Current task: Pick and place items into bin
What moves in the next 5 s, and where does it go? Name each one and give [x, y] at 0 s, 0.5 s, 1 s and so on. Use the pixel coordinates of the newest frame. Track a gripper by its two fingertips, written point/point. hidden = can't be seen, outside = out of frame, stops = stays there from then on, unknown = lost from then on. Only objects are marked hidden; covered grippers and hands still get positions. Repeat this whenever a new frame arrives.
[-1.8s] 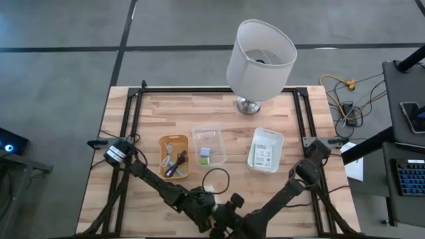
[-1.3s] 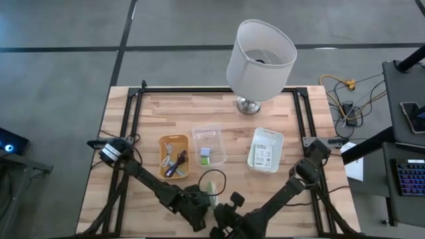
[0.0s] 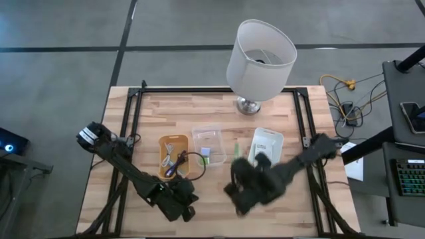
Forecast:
white and green package: [237, 154] hidden hidden hidden hidden hidden [261, 156] stops
clear plastic bin: [209, 146] [209, 146] [209, 146] [209, 146] [209, 146] [209, 146] [209, 146] [211, 148] [216, 152] stops
light blue block: [205, 152] [205, 152] [205, 152] [205, 152] [205, 152] [205, 152] [205, 152] [207, 155] [212, 159] stops
green block: [205, 161] [205, 161] [205, 161] [205, 161] [205, 161] [205, 161] [205, 161] [207, 163] [211, 169] stops
robot's left gripper: [199, 199]/[199, 199] [198, 198]/[198, 198] [199, 194]/[199, 194] [201, 194]/[201, 194] [198, 167]/[198, 167] [197, 147]/[197, 147] [184, 147]/[184, 147] [184, 148]/[184, 148] [184, 148]/[184, 148] [184, 155]/[184, 155] [184, 157]/[184, 157]
robot's right gripper: [237, 171]/[237, 171] [266, 160]/[266, 159] [258, 161]/[259, 160] [255, 169]/[260, 162] [258, 162]/[262, 161] [242, 157]/[242, 157] [222, 155]/[222, 155] [226, 161]/[226, 161] [230, 178]/[231, 178] [251, 164]/[251, 164] [253, 166]/[253, 166]

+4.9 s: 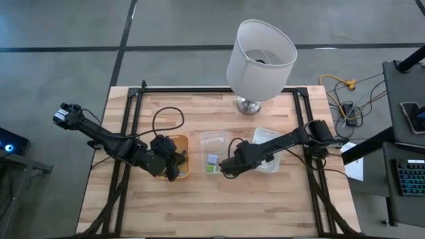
white and green package: [261, 156] hidden hidden hidden [253, 163] stops
white plastic bin: [266, 150] [259, 153] stops
robot's left gripper: [184, 156]/[184, 156] [184, 156]/[184, 156] [190, 164]/[190, 164] [189, 166]/[189, 166] [189, 165]/[189, 165] [189, 164]/[189, 164] [188, 163]/[188, 163] [202, 164]/[202, 164] [188, 127]/[188, 127] [165, 131]/[165, 131] [160, 138]/[160, 138]
robot's right gripper: [253, 164]/[253, 164] [254, 173]/[254, 173] [260, 164]/[260, 164] [235, 151]/[235, 151] [233, 149]/[233, 149] [233, 149]/[233, 149] [235, 142]/[235, 142] [230, 148]/[230, 148] [242, 124]/[242, 124] [271, 122]/[271, 122] [265, 135]/[265, 135]

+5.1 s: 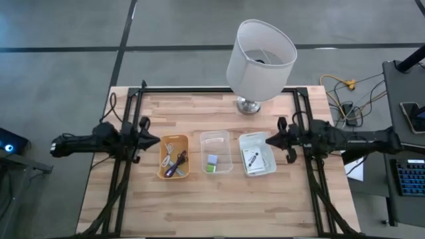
robot's right gripper: [264, 141]/[264, 141] [263, 148]/[263, 148] [271, 148]/[271, 148] [271, 144]/[271, 144] [270, 143]/[270, 143] [273, 154]/[273, 154] [271, 150]/[271, 150] stops

